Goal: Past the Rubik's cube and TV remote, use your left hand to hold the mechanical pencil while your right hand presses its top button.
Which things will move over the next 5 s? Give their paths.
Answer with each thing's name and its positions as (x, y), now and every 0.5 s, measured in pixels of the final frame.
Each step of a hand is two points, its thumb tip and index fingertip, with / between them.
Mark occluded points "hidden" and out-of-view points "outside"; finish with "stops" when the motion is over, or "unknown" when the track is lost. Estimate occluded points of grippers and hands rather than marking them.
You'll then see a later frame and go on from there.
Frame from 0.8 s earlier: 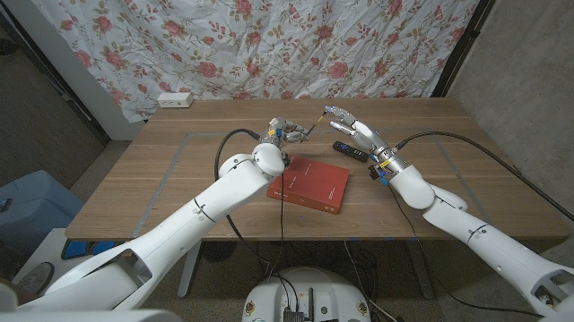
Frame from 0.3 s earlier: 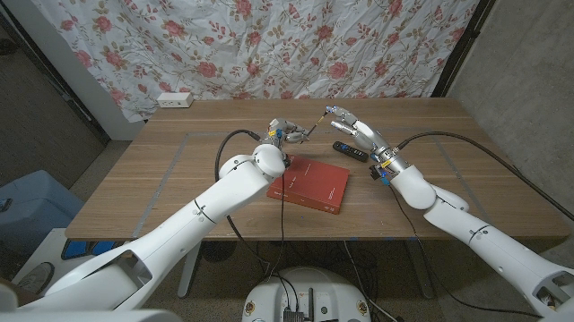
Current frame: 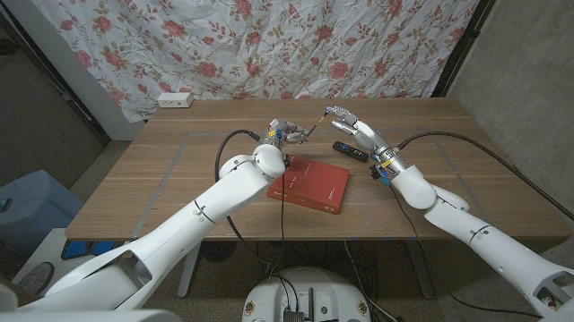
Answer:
mechanical pencil: (314, 127) (314, 127) (313, 127) (310, 129) (307, 131) (301, 134) (294, 139) (287, 145) (285, 151) (283, 156) (281, 161)
left robot hand: (307, 137)/(309, 132) (307, 137)/(308, 132) (305, 138)/(306, 132) (301, 138)/(303, 133) (296, 139)/(299, 134) (288, 141)/(291, 135) (280, 144)/(282, 138) (273, 148)/(275, 142) (270, 153)/(273, 147) (269, 157)/(272, 151) (267, 161)/(272, 156)
right robot hand: (332, 123)/(326, 109) (333, 122)/(327, 109) (335, 118)/(329, 106) (338, 114)/(333, 103) (342, 110)/(337, 99) (346, 106)/(342, 96) (353, 111)/(350, 96) (357, 115)/(356, 98) (361, 120)/(361, 102) (364, 125)/(366, 107) (368, 131)/(370, 112)

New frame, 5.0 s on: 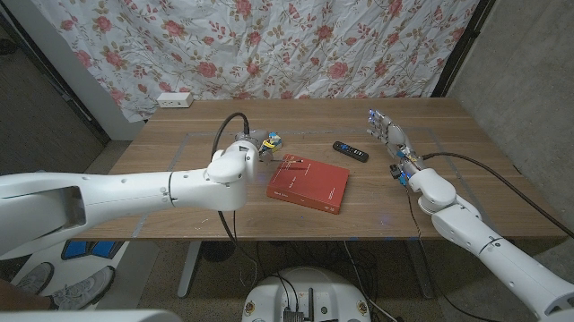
left robot hand: (267, 161)/(272, 156) (268, 164)/(272, 158) (268, 166)/(273, 161) (268, 169)/(274, 164) (268, 170)/(274, 162) (269, 169)/(274, 159) (270, 167)/(273, 155) (271, 164)/(272, 151) (274, 159)/(270, 146) (273, 151)/(267, 138) (271, 142)/(263, 129)
right robot hand: (368, 131)/(370, 112) (368, 134)/(370, 115) (368, 137)/(370, 119) (368, 140)/(370, 123) (369, 142)/(372, 124) (371, 142)/(374, 124) (372, 141)/(376, 124) (374, 140)/(379, 124) (373, 140)/(378, 123) (369, 138)/(375, 121) (365, 137)/(372, 120)

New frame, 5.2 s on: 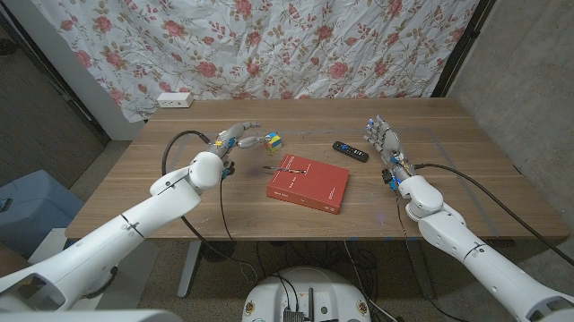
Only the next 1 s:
left robot hand: (271, 138)/(261, 125) (267, 131)/(257, 120) (263, 126)/(251, 116)

